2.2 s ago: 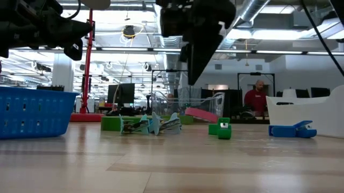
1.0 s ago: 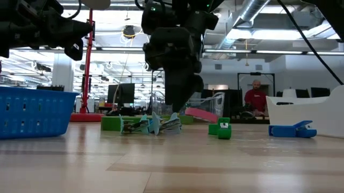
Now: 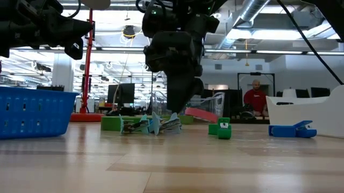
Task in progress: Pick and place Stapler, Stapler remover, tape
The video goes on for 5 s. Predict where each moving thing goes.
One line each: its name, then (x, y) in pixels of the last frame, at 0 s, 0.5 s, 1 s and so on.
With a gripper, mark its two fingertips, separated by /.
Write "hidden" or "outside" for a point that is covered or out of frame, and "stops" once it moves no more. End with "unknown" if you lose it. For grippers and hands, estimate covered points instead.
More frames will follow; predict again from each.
grey-blue staple remover: (166, 124) (165, 125) (165, 125) (165, 119) (165, 105) (165, 90) (212, 82) (260, 74) (295, 80) (303, 83) (317, 81)
mint staple remover: (134, 125) (134, 125) (134, 125) (132, 126) (127, 126) (121, 126) stops
robot's right gripper: (170, 110)/(174, 114) (167, 113)/(173, 118) (171, 114)/(174, 117) (173, 115)/(173, 115) (167, 99)/(167, 99) (172, 81)/(172, 81) (202, 49)/(202, 49) (257, 59)/(257, 59) (292, 72)/(292, 72) (299, 75)/(299, 75) (312, 69)/(312, 69)

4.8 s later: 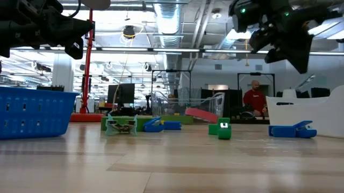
grey-blue staple remover: (311, 83) (326, 78) (326, 93) (326, 100) (327, 100) hidden hidden hidden hidden hidden hidden
robot's right gripper: (304, 73)/(304, 73) (318, 68)/(318, 68) (318, 86)/(318, 86) (316, 94)/(316, 94) (317, 93)/(317, 93) (319, 93)/(314, 94) (306, 86)/(299, 88) (265, 60)/(261, 64) (232, 46)/(229, 50) (220, 39)/(214, 47) (217, 38)/(207, 49)

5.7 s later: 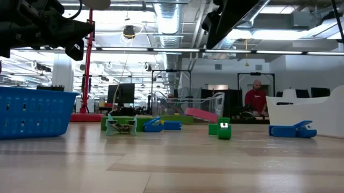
small green staple remover: (216, 129) (216, 129) (216, 129) (216, 129) (216, 129) (216, 129) (216, 129) (216, 129) (221, 130) (221, 129) (198, 97)
robot's right gripper: (218, 37)/(208, 49) (218, 43)/(209, 54) (223, 68)/(214, 77) (222, 68)/(213, 77) (223, 87)/(216, 94) (225, 100)/(218, 105) (223, 107)/(217, 111) (221, 124)/(216, 124) (224, 129)/(220, 129) (222, 129)/(220, 129) (211, 112)/(210, 113)

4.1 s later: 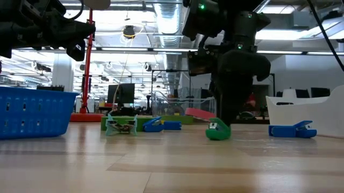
small green staple remover: (222, 130) (220, 129) (193, 89) (165, 50) (144, 14) hidden (86, 1) (70, 27) (53, 25) (49, 20) (9, 126)
robot's right gripper: (223, 129)/(220, 129) (222, 129)/(220, 129) (205, 104)/(204, 105) (169, 54)/(169, 58) (146, 9)/(147, 16) outside outside/(97, 3) (73, 29)/(75, 33) (59, 24)/(62, 29) (55, 18)/(58, 23) outside/(58, 24)

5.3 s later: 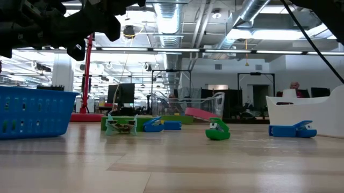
green mini stapler: (218, 130) (218, 130) (218, 130) (218, 130) (218, 130) (218, 130) (218, 130) (218, 130) (218, 130) (198, 109) (165, 72)
robot's right gripper: outside/(59, 26) outside/(80, 13) (136, 5)/(130, 22) (184, 22)/(169, 35) (216, 56)/(191, 62) (230, 100)/(200, 103) (239, 126)/(206, 127) (230, 126)/(211, 127) (224, 126)/(216, 126) (220, 120)/(212, 120) (173, 74)/(167, 75)

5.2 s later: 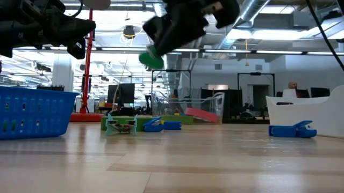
green mini stapler: (152, 58) (123, 9) hidden hidden (39, 1) (39, 1) (42, 14) (45, 25) (45, 30) (48, 42) (46, 56)
robot's right gripper: (158, 55)/(153, 57) outside outside (72, 10)/(72, 13) (45, 5)/(47, 8) outside (45, 4)/(47, 7) (55, 24)/(56, 27) (53, 30)/(54, 32) (57, 35)/(58, 36) (48, 60)/(50, 61)

